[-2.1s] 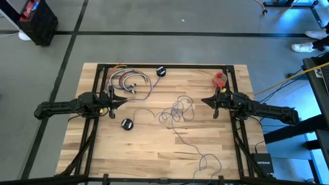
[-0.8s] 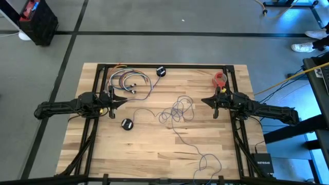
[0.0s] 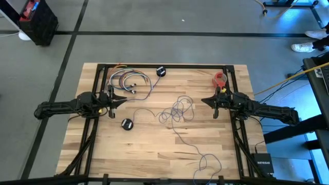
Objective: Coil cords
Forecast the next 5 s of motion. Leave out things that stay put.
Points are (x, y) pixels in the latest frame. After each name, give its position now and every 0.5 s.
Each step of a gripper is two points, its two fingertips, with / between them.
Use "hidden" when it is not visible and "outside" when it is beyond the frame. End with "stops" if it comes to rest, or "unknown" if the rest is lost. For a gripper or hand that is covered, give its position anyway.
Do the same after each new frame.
robot's left gripper: (127, 99)/(128, 100) (127, 98)/(127, 100) (126, 101)/(126, 102) (131, 105)/(131, 105) (142, 107)/(142, 107) (143, 120)/(143, 120) (140, 122)/(140, 122) (131, 122)/(131, 122) (130, 126)/(130, 126) (139, 128)/(139, 128) (131, 125)/(131, 125)
robot's right gripper: (201, 101)/(201, 100) (201, 101)/(201, 100) (201, 100)/(201, 100) (202, 99)/(202, 99) (201, 99)/(202, 99) (202, 101)/(202, 99) (204, 102)/(204, 96) (195, 103)/(194, 96) (183, 107)/(182, 101) (177, 115)/(175, 109) (176, 118)/(174, 112)

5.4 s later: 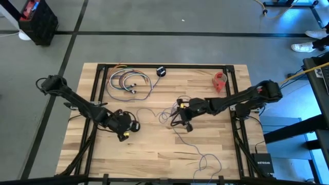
black round cord puck: (134, 126) (139, 126) (140, 126) (140, 126) (143, 126) (147, 123) (161, 117) (179, 109) (185, 106) (182, 109) (186, 105)
robot's left gripper: (131, 128)/(131, 128) (142, 126)/(142, 126) (132, 125)/(132, 125) (135, 124)/(135, 124) (138, 123)/(138, 123) (138, 123)/(138, 123) (144, 123)/(144, 123) (154, 107)/(154, 108) (156, 100)/(157, 105) (157, 106)/(158, 111) (156, 107)/(156, 112)
robot's right gripper: (172, 124)/(170, 117) (161, 129)/(158, 123) (149, 129)/(146, 124) (145, 127)/(142, 123) (145, 126)/(143, 123) (147, 122)/(147, 122) (163, 115)/(163, 115) (182, 106)/(182, 106) (189, 103)/(189, 103) (184, 107)/(184, 107) (187, 104)/(187, 104)

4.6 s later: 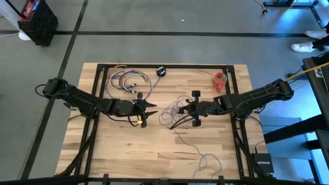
black round cord puck: (181, 110) (188, 104) (184, 104) (181, 103) (178, 104) (177, 108) (176, 110) (175, 111) (174, 112) (174, 108) (173, 105)
robot's left gripper: (157, 106)/(158, 111) (156, 107)/(156, 112) (159, 109)/(160, 114) (163, 108)/(163, 113) (172, 110)/(173, 115) (170, 106)/(171, 111) (170, 105)/(171, 109) (171, 108)/(172, 111) (170, 107)/(170, 107) (164, 102)/(164, 103) (168, 104)/(168, 104)
robot's right gripper: (183, 108)/(183, 108) (190, 102)/(190, 102) (194, 100)/(194, 100) (189, 97)/(189, 97) (181, 102)/(181, 102) (181, 106)/(181, 106) (179, 109)/(179, 109) (179, 109)/(179, 109) (178, 111)/(178, 110) (180, 106)/(180, 106) (178, 103)/(178, 103)

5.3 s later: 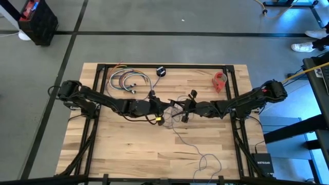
black round cord puck: (172, 103) (172, 102) (171, 101) (171, 101) (171, 103) (170, 102) (171, 102) (171, 102) (171, 101) (169, 99) (169, 98)
robot's left gripper: (171, 104)/(171, 104) (175, 107)/(175, 107) (174, 107)/(175, 113) (171, 110)/(171, 115) (172, 112)/(173, 117) (176, 115)/(177, 120) (164, 113)/(165, 118) (159, 107)/(160, 112) (160, 105)/(162, 110) (163, 106)/(165, 113) (155, 101)/(158, 107)
robot's right gripper: (176, 102)/(176, 102) (175, 101)/(175, 101) (175, 99)/(175, 99) (175, 100)/(175, 100) (175, 102)/(175, 102) (174, 101)/(174, 101) (174, 101)/(174, 101) (174, 101)/(174, 101) (175, 100)/(175, 100) (174, 99)/(174, 99) (172, 95)/(172, 95)

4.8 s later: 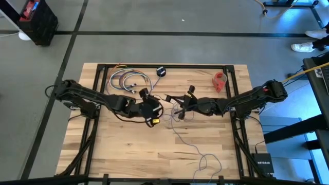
black round cord puck: (168, 98) (169, 97) (169, 98) (169, 100) (168, 104) (166, 108) (164, 110) (164, 110) (164, 110) (166, 111) (168, 112)
robot's left gripper: (160, 100)/(163, 107) (154, 100)/(157, 106) (154, 103)/(157, 110) (157, 103)/(159, 110) (161, 105)/(162, 113) (163, 107)/(164, 115) (165, 110)/(165, 113) (164, 112)/(164, 112) (165, 112)/(165, 112) (169, 117)/(169, 117) (169, 117)/(169, 117)
robot's right gripper: (172, 97)/(172, 97) (173, 95)/(173, 95) (173, 96)/(173, 96) (173, 98)/(173, 98) (171, 102)/(171, 102) (170, 105)/(170, 105) (167, 107)/(167, 107) (166, 107)/(166, 107) (171, 106)/(172, 102) (171, 111)/(171, 107) (169, 111)/(169, 110)

